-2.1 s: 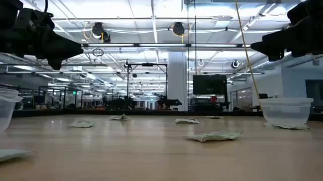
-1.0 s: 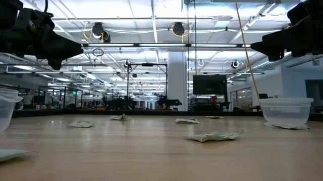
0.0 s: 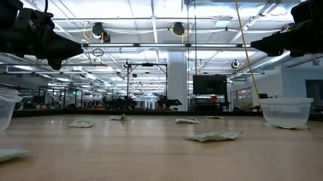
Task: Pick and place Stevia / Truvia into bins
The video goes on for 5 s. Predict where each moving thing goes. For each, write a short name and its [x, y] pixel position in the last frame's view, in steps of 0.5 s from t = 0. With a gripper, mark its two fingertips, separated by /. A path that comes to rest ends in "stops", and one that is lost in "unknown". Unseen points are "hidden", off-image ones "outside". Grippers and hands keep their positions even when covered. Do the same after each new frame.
robot's left gripper: [83, 50]/[81, 46] [84, 50]/[83, 46] [85, 43]/[84, 39] [85, 42]/[84, 39] [85, 43]/[84, 39] [85, 44]/[84, 39] [85, 44]/[84, 40] [84, 56]/[84, 52] stops
robot's right gripper: [264, 48]/[254, 52] [264, 43]/[254, 49] [263, 39]/[253, 47] [263, 32]/[253, 44] [262, 27]/[253, 39] [257, 6]/[249, 19] outside outside outside outside outside

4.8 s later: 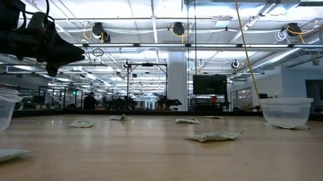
pale green sweetener packet: hidden hidden hidden hidden hidden hidden hidden [313, 101] [298, 89] [282, 76] [281, 86]
robot's left gripper: [85, 57]/[84, 52] [85, 57]/[84, 52] [85, 57]/[84, 52] [85, 57]/[84, 52] [85, 57]/[84, 52] [85, 57]/[84, 52] [85, 57]/[84, 52] [85, 56]/[85, 51] [85, 55]/[85, 51] [85, 48]/[85, 43] [83, 37]/[84, 31]
robot's right gripper: outside outside outside outside outside outside outside outside [299, 78]/[299, 78] [299, 82]/[299, 82] [298, 89]/[298, 89]

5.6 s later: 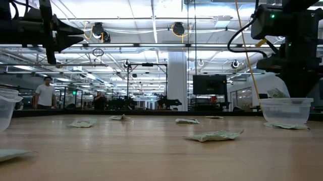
pale green sweetener packet: [280, 97] [281, 106] [282, 115] [283, 122] stops
robot's left gripper: [83, 37]/[84, 31] [83, 37]/[84, 31] [84, 38]/[84, 32] [86, 57]/[87, 52] [85, 87]/[88, 81] [105, 73]/[107, 69] [102, 100]/[107, 97] [110, 113]/[116, 110] [113, 116]/[119, 112] stops
robot's right gripper: [299, 100]/[299, 100] [294, 103]/[298, 103] [266, 87]/[269, 89] [220, 44]/[221, 47] [210, 64]/[212, 65] [195, 61]/[196, 63] [196, 63]/[197, 65] stops

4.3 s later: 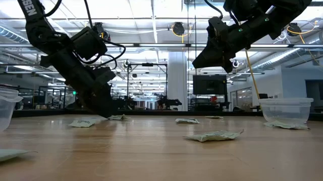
pale green sweetener packet: [119, 118] [120, 117] [122, 117] [123, 104] [81, 77] [17, 54] hidden hidden hidden hidden hidden
robot's left gripper: [111, 118]/[116, 114] [112, 117]/[117, 113] [113, 117]/[114, 116] [115, 113]/[115, 113] [90, 69]/[90, 69] outside outside outside outside [6, 84]/outside [98, 57]/[96, 55]
robot's right gripper: [196, 64]/[197, 66] [196, 64]/[197, 66] [196, 64]/[197, 66] [196, 64]/[197, 66] [197, 66]/[198, 68] [198, 67]/[199, 69] [198, 68]/[199, 69] [198, 68]/[199, 69] [198, 68]/[199, 69] [198, 68]/[199, 69] [200, 70]/[201, 72]

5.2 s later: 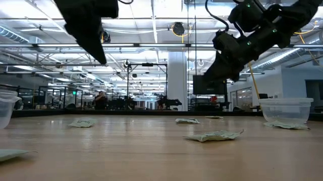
pale green sweetener packet: [215, 117] [215, 117] [215, 117] [215, 117] [215, 117] [215, 117] [215, 117] [214, 117] [211, 117] [211, 116] [216, 92]
robot's left gripper: [106, 64]/[106, 62] [120, 63]/[121, 62] [123, 63]/[124, 62] stops
robot's right gripper: [205, 78]/[206, 80] [200, 71]/[201, 72] [211, 80]/[211, 80] [219, 90]/[220, 90] [219, 94]/[219, 93] [221, 109]/[220, 107] [218, 114]/[216, 110] [218, 115]/[217, 111] [219, 113]/[219, 113] [217, 112]/[217, 112] [222, 80]/[222, 80]

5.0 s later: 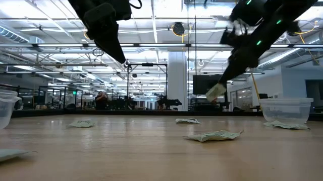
pale green sweetener packet: [283, 122] [283, 122] [283, 122] [289, 121] [292, 120] [289, 120] stops
pale green sweetener packet: [216, 92] [268, 89] [284, 102] [295, 113] [300, 116] [296, 117] stops
clear plastic bin: [286, 112] [286, 112] [286, 112] [294, 112] [298, 112] [294, 112] stops
robot's left gripper: [125, 62]/[125, 61] [125, 62]/[125, 61] [125, 62]/[125, 61] [125, 62]/[126, 61] [128, 60]/[128, 59] [128, 60]/[128, 59] [116, 75]/[115, 74] [94, 118]/[91, 118] [95, 117]/[92, 116] [98, 118]/[95, 118] [93, 126]/[90, 126]
robot's right gripper: [222, 80]/[222, 80] [271, 67]/[271, 67] [287, 82]/[287, 82] [298, 106]/[297, 106] [293, 104]/[290, 104] [259, 69]/[256, 71] [221, 21]/[220, 26] [231, 32]/[229, 37] [231, 26]/[229, 31] stops

